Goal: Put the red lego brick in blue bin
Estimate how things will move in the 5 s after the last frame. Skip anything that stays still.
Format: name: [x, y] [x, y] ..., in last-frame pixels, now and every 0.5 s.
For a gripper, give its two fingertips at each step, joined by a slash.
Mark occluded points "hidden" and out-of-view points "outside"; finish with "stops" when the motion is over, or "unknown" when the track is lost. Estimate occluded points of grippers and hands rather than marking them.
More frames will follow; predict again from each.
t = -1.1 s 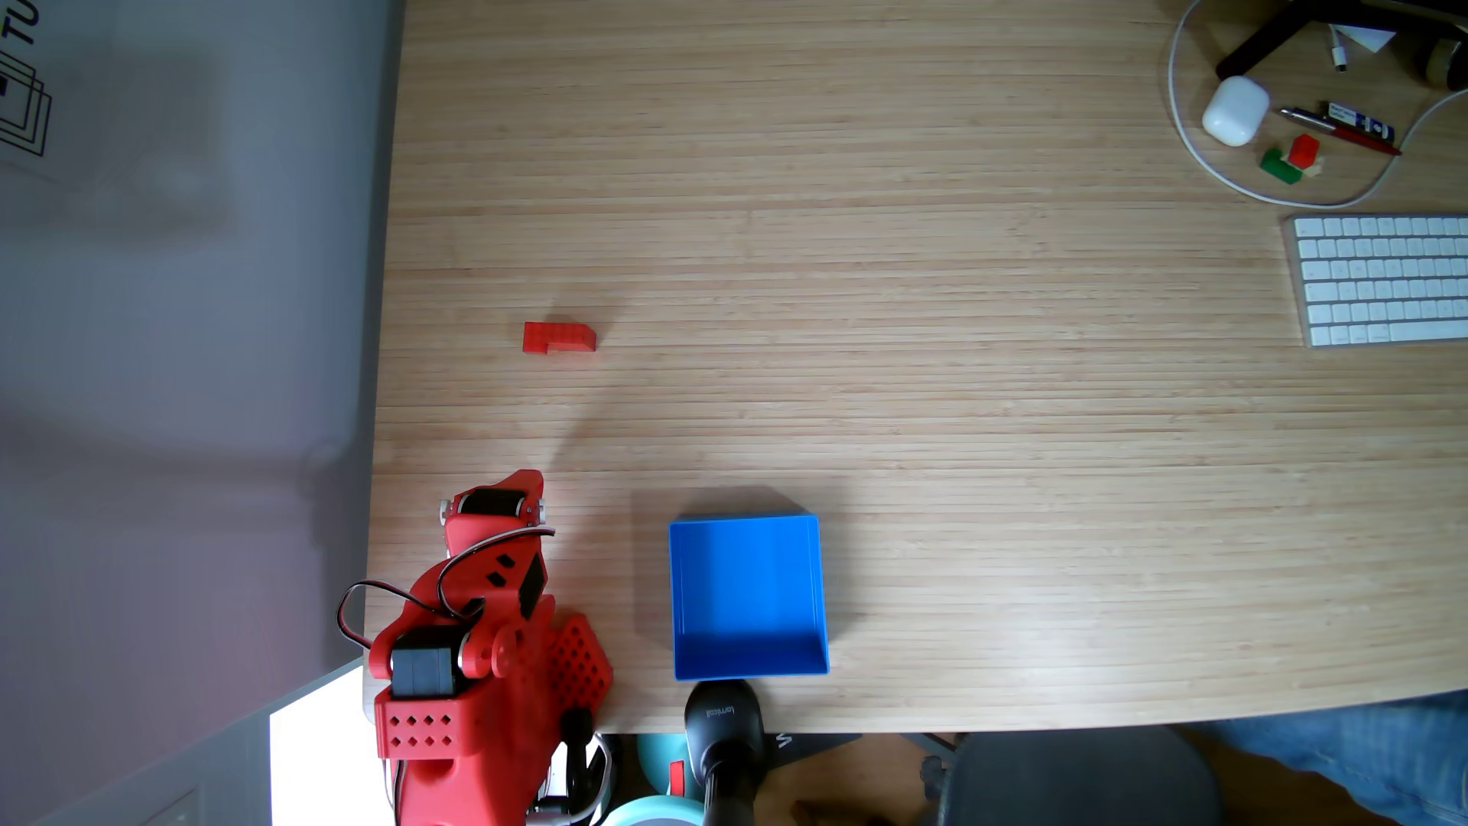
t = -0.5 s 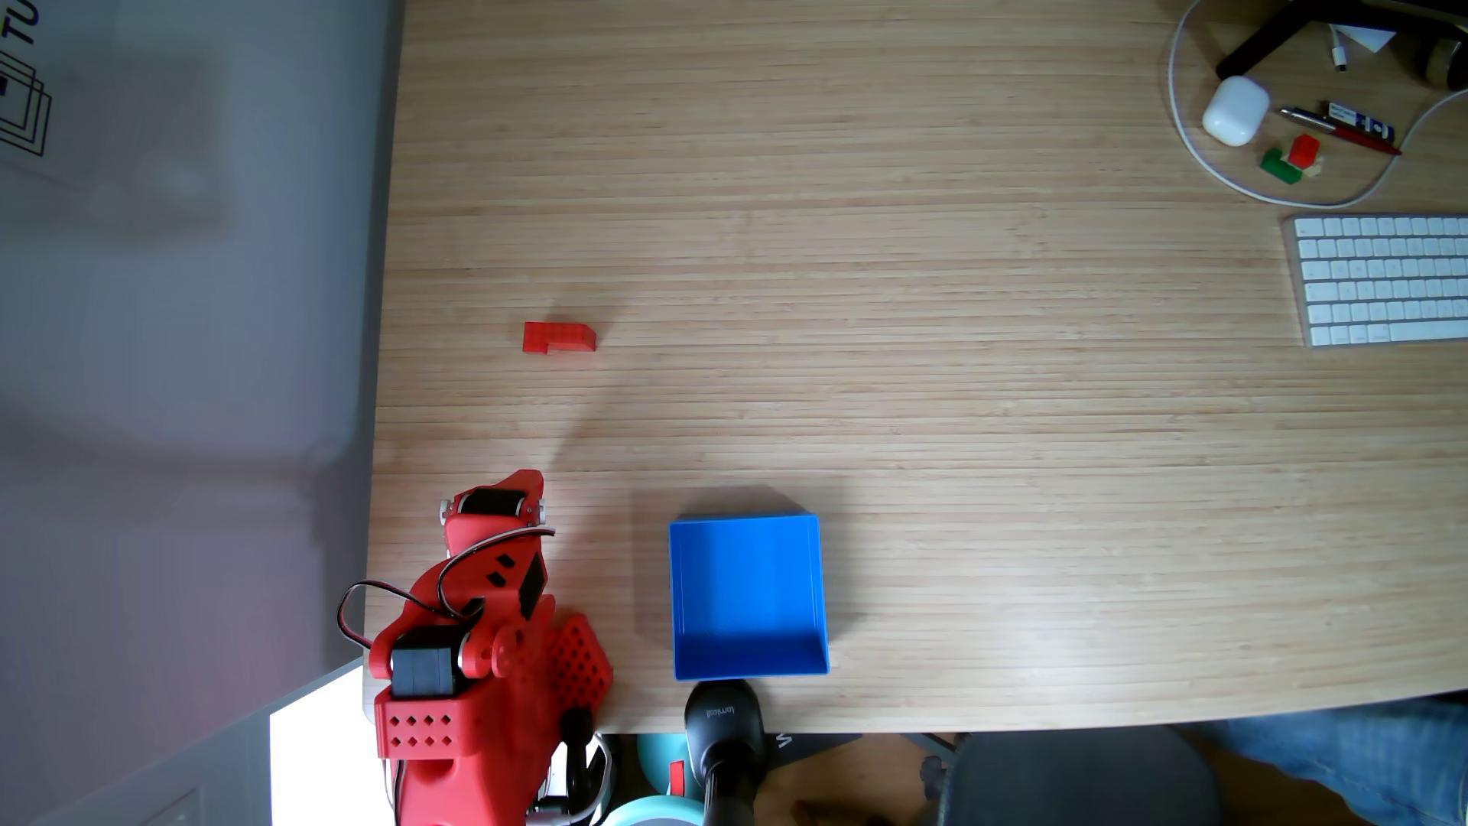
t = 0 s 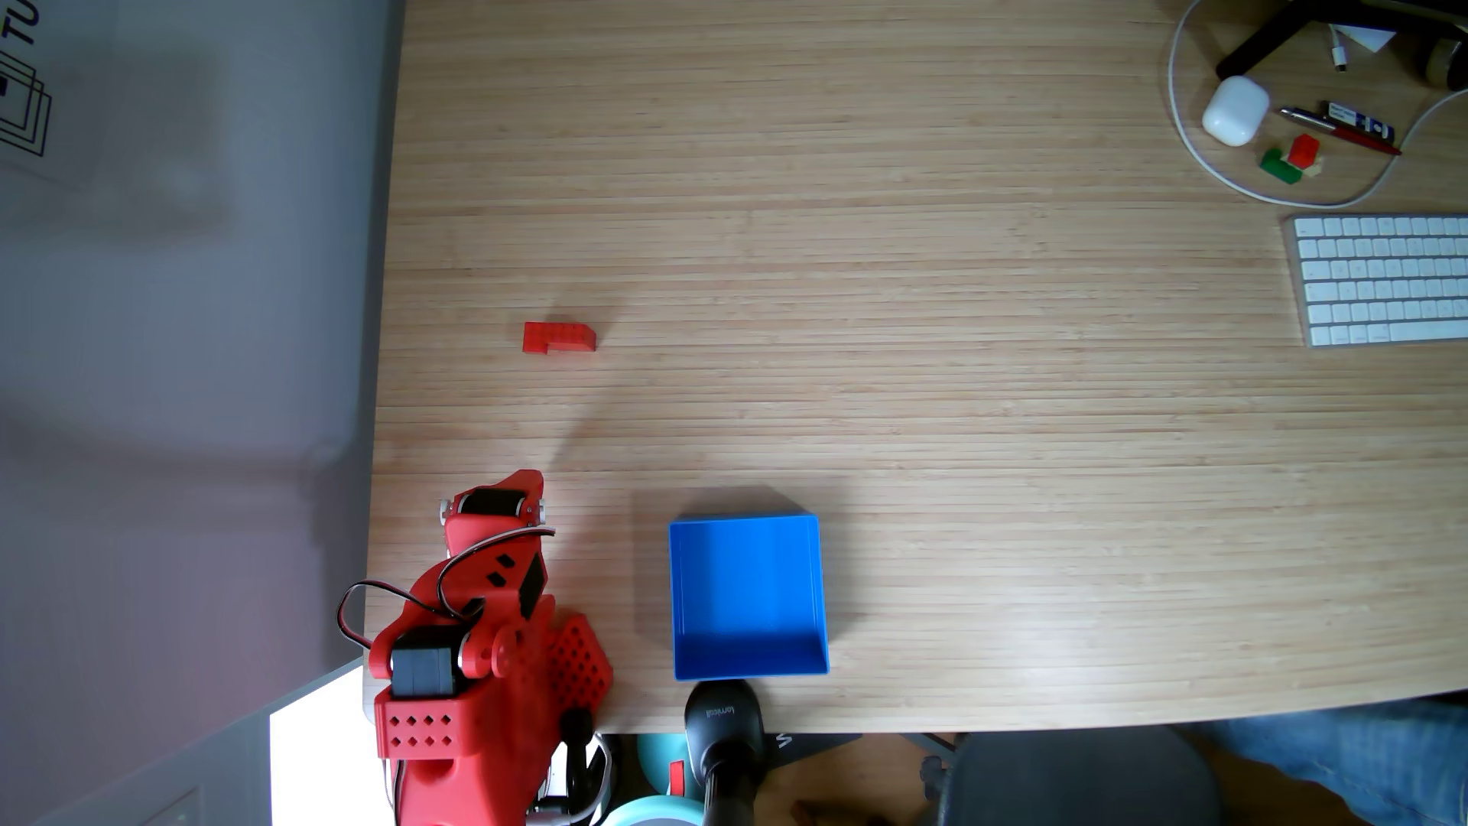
red lego brick: [557, 337] [557, 337] [557, 337] [557, 337] [557, 337] [557, 337] [557, 337] [557, 337] [557, 337] [572, 343] [591, 349]
red robot gripper: [534, 473]/[532, 482] [534, 473]/[532, 482] [534, 473]/[532, 482] [520, 436]/[524, 467] [503, 390]/[513, 448] [509, 334]/[517, 411] [530, 296]/[530, 378] [545, 293]/[545, 370] [553, 303]/[555, 360] [572, 316]/[572, 361] [593, 330]/[590, 364]

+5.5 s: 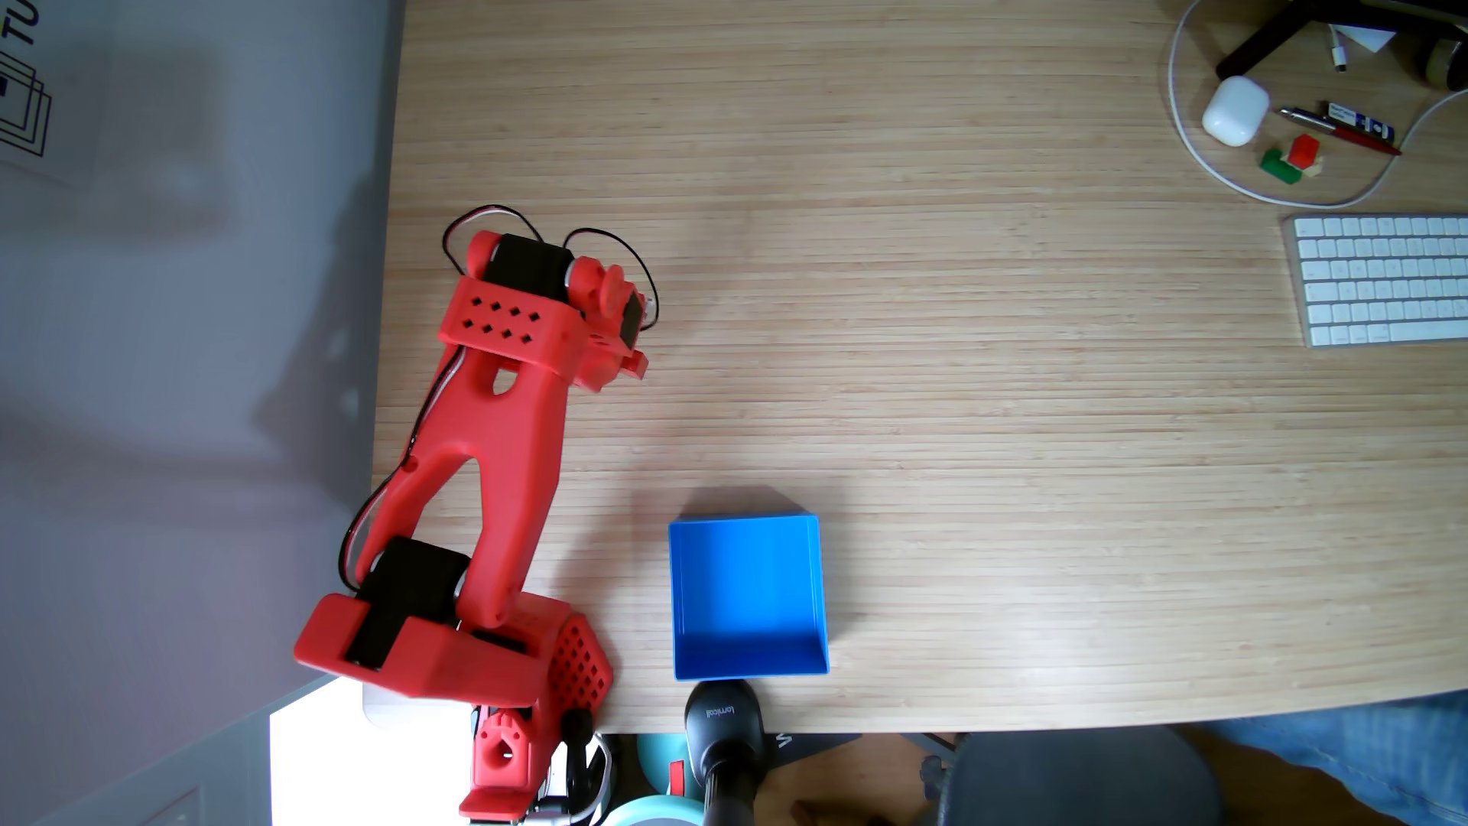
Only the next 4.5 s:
red lego brick: [610, 356] [647, 390] hidden hidden [759, 597] hidden hidden hidden hidden [757, 599]
red robot gripper: [615, 344]/[608, 367] [673, 419]/[662, 440] [725, 520]/[709, 536] [759, 584]/[736, 599] [776, 593]/[742, 616] [778, 590]/[740, 617] [777, 585]/[737, 613] [756, 562]/[718, 592] [662, 472]/[641, 502] [606, 418]/[594, 447]

